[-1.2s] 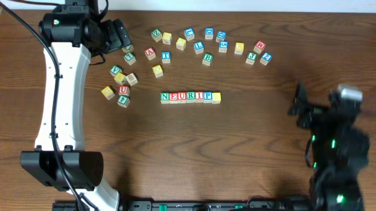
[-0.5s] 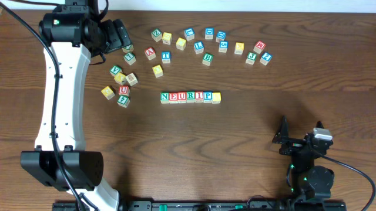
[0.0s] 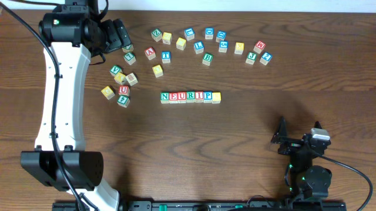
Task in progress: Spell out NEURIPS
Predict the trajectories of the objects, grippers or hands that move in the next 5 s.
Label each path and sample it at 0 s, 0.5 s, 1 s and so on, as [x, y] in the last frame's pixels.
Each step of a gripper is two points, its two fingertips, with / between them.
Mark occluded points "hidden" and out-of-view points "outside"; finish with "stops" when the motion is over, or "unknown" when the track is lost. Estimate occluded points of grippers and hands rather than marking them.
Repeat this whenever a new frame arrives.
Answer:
robot's left gripper: [92, 51]/[123, 40] [92, 51]/[123, 40] [92, 51]/[123, 40] [92, 51]/[122, 40] [78, 47]/[112, 35] [80, 84]/[114, 76] [85, 115]/[115, 109] [89, 123]/[119, 118] stops

